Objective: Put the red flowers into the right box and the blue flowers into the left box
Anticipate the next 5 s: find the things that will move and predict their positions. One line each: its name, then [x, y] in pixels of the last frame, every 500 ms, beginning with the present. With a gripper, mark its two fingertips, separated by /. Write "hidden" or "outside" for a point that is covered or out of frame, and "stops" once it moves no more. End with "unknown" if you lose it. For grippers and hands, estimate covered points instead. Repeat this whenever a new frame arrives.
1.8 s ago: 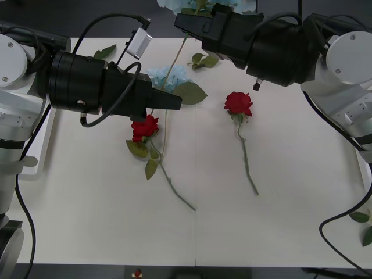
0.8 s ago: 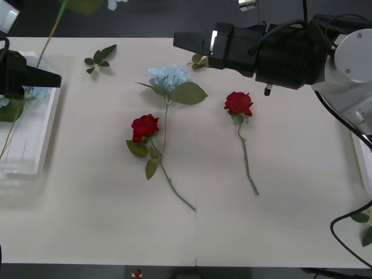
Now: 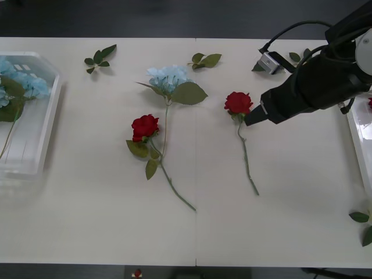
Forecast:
red rose with bare stem: [242, 137] [242, 137] [242, 137] [242, 137] [242, 137] [242, 137] [244, 138] [247, 138] [288, 109] [352, 61] hidden
robot's left gripper: outside outside outside outside outside [74, 137]/[40, 137] [115, 163]/[80, 166] [155, 159]/[121, 166] [168, 160]/[136, 168] [169, 163]/[139, 170] [175, 165]/[146, 172]
robot's right gripper: [246, 120]/[269, 111] [259, 117]/[291, 115] [239, 124]/[268, 120] [231, 126]/[259, 123] [234, 130]/[262, 128] [231, 133]/[257, 132] [238, 135]/[253, 134] [245, 135]/[245, 135] [254, 118]/[255, 118] [360, 83]/[360, 82] outside

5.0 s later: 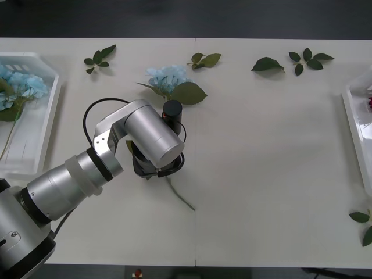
red rose with leaves: [156, 156] [156, 156] [154, 151] [156, 124] [158, 96] [161, 67] [163, 47] stops
robot's left gripper: [175, 165]/[146, 172] [168, 166]/[153, 169] [155, 162]/[155, 162] [151, 141]/[150, 141] [148, 100]/[148, 100] [162, 79]/[162, 79] [170, 56]/[170, 56] stops
robot's right gripper: outside outside outside outside [357, 105]/outside [301, 86]/[311, 79] [259, 93]/[262, 83] [202, 110]/[206, 103] [168, 104]/[176, 96] [151, 103]/[161, 99] [146, 98]/[154, 98]

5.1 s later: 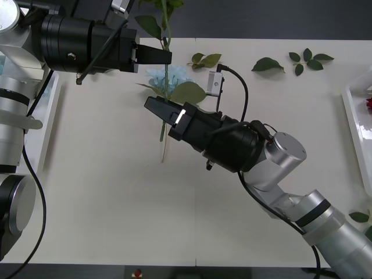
red rose with leaves: [163, 47] [163, 47] [164, 46] [205, 48] [256, 50] [311, 57] [365, 74] hidden hidden hidden hidden
robot's left gripper: [170, 57]/[170, 57] [170, 56]/[170, 56] [171, 55]/[170, 58] [172, 54]/[169, 58] [147, 53]/[137, 55] [148, 76]/[122, 84] [161, 108]/[132, 112] [174, 112]/[144, 114] [181, 120]/[152, 122] [180, 123]/[151, 124] [175, 128]/[149, 128]
robot's right gripper: [146, 98]/[153, 98] [151, 96]/[151, 96] [151, 95]/[152, 95] [163, 96]/[163, 96] [240, 100]/[240, 100] [326, 96]/[327, 96] outside outside outside outside outside

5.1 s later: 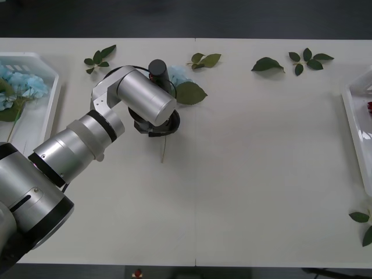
blue hydrangea flower: [171, 105] [165, 105] [165, 81] [86, 55] [7, 28] hidden hidden hidden [4, 89] stops
robot's left gripper: [174, 127]/[151, 127] [162, 127]/[161, 127] [156, 107]/[156, 107] [76, 77]/[76, 77] outside outside outside outside outside outside [20, 85]/[13, 71]
robot's right gripper: outside outside [336, 119]/[351, 103] [272, 104]/[280, 84] [231, 111]/[236, 88] [230, 122]/[232, 96] [232, 129]/[232, 103] [232, 127]/[232, 104] [232, 126]/[232, 105] [232, 129]/[232, 103] [232, 129]/[232, 103]

